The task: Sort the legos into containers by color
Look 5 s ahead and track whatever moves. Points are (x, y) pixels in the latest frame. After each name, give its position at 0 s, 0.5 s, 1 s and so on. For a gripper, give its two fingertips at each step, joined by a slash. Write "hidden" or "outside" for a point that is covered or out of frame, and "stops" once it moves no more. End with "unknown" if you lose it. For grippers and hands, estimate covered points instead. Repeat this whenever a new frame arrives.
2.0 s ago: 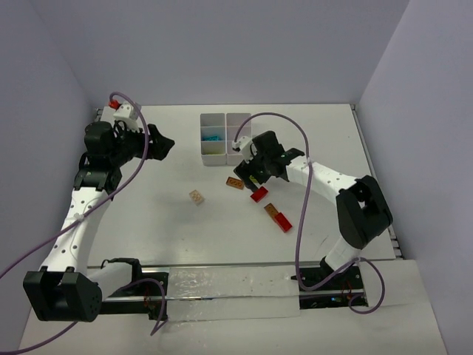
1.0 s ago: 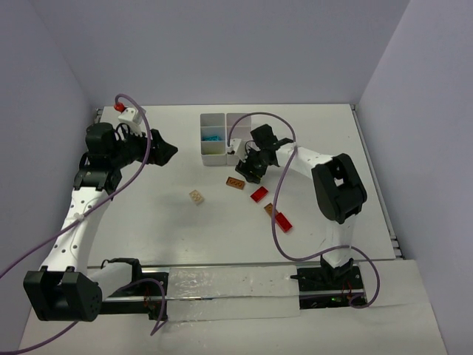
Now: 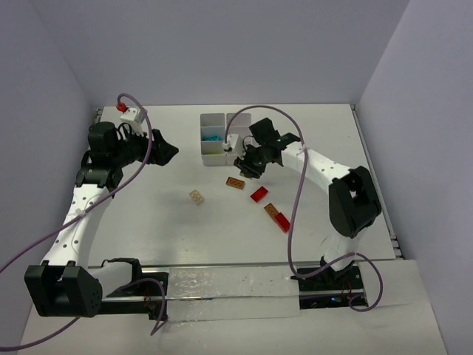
lime green lego brick: (245, 173) (221, 150) (212, 151) (209, 151) hidden (214, 152) stops
red lego brick: (283, 222) (283, 222) (283, 222) (283, 222) (283, 222) (283, 222) (283, 222) (283, 222) (283, 221) (278, 212) (260, 190)
brown lego plate: (272, 212) (272, 212) (272, 212) (272, 212) (272, 212) (272, 212) (272, 212) hidden hidden (265, 201) (247, 177)
robot's left gripper: (158, 143)/(177, 148) (159, 144)/(178, 148) (158, 144)/(177, 148) (157, 144)/(176, 148) (157, 144)/(176, 148) (154, 146)/(174, 149) (154, 150)/(174, 152) (151, 152)/(172, 154) (154, 154)/(174, 157) (157, 157)/(176, 160) (185, 168)/(199, 167)
robot's right gripper: (245, 176)/(248, 168) (222, 153)/(225, 145) (217, 154)/(220, 146) (214, 153)/(217, 145) (212, 153)/(218, 138) (252, 174)/(261, 161) (276, 217)/(286, 205) (276, 225)/(288, 212) (278, 223)/(285, 216) (276, 217)/(282, 211) (255, 189)/(260, 181)

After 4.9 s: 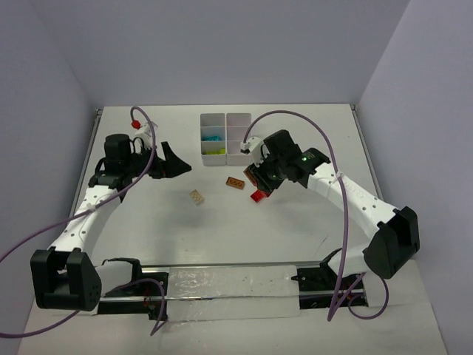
red lego brick: (263, 189) (250, 191) (245, 192) (242, 192) (242, 192) hidden hidden hidden hidden hidden hidden
brown lego plate: (251, 177) (237, 179) (232, 181) (228, 183) (224, 181) (194, 165) (183, 160) (183, 158) (184, 153) (194, 144) (228, 135)
robot's left gripper: (177, 167)/(191, 167) (205, 167)/(217, 166) (216, 171)/(226, 171) (223, 176)/(228, 176) (218, 174)/(220, 174) (183, 160)/(185, 160) (179, 157)/(181, 157) (179, 154)/(181, 154) (180, 150)/(181, 150) (192, 135)/(193, 135) (229, 128)/(231, 128)
robot's right gripper: (259, 188)/(264, 181) (245, 191)/(250, 183) (239, 193)/(244, 185) (237, 192)/(242, 183) (237, 191)/(242, 183) (246, 134)/(254, 130) (239, 110)/(249, 109) (236, 107)/(245, 107) (232, 111)/(248, 111) (233, 111)/(255, 111) (278, 126)/(304, 127)

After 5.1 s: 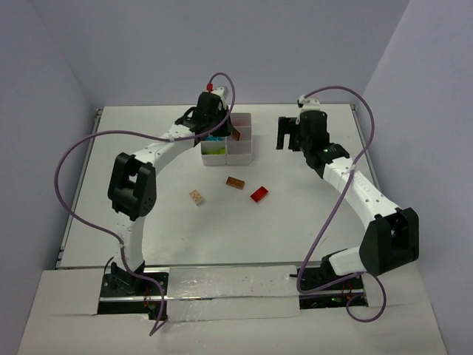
robot's left gripper: (231, 130)/(233, 130) (230, 131)/(239, 131) (214, 112)/(233, 113) (184, 131)/(203, 131) (188, 133)/(204, 135) (175, 132)/(186, 132) (166, 130)/(176, 129) (165, 131)/(175, 129) (165, 131)/(175, 129) (157, 125)/(169, 122) (147, 120)/(162, 115)
robot's right gripper: (279, 137)/(305, 137) (273, 163)/(296, 155) (248, 197)/(266, 182) (248, 195)/(264, 179) (256, 199)/(262, 176) (261, 199)/(255, 178) (260, 205)/(252, 185) (265, 206)/(257, 189) (263, 201)/(258, 194) (248, 161)/(252, 152) (251, 120)/(261, 118)

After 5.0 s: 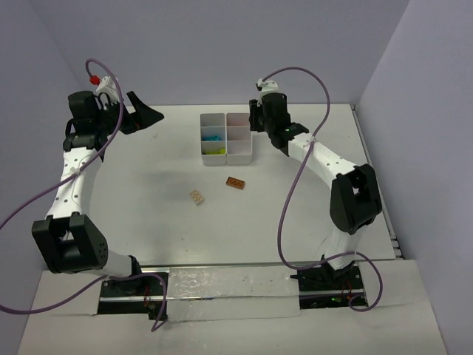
robot's left gripper: (147, 120)/(162, 115) (145, 121)/(161, 115) (145, 123)/(161, 117) (147, 126)/(165, 123) (182, 125)/(197, 140) (242, 164)/(242, 182) (243, 177)/(240, 195) (241, 179)/(237, 194) (241, 184)/(239, 191) (239, 134)/(243, 141) (236, 119)/(242, 124)
robot's right gripper: (251, 119)/(260, 117) (239, 119)/(248, 118) (237, 115)/(246, 114) (231, 114)/(248, 112) (248, 103)/(273, 102) (307, 140)/(331, 145) (310, 141)/(334, 145) (309, 141)/(333, 146) stops

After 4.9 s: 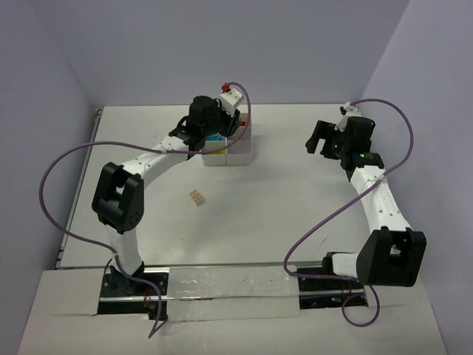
robot's left gripper: (235, 118)/(241, 123) (238, 124)/(243, 129) (232, 114)/(248, 127) (208, 152)/(209, 176) (206, 184)/(198, 205) (207, 190)/(195, 208) (202, 197)/(194, 208) (226, 165)/(225, 174) (239, 134)/(245, 140) (241, 134)/(246, 139) (238, 132)/(248, 144)
robot's right gripper: (307, 143)/(331, 148) (307, 145)/(330, 150) (307, 145)/(330, 150) (304, 147)/(327, 151) (299, 148)/(322, 151) (299, 150)/(322, 153) stops

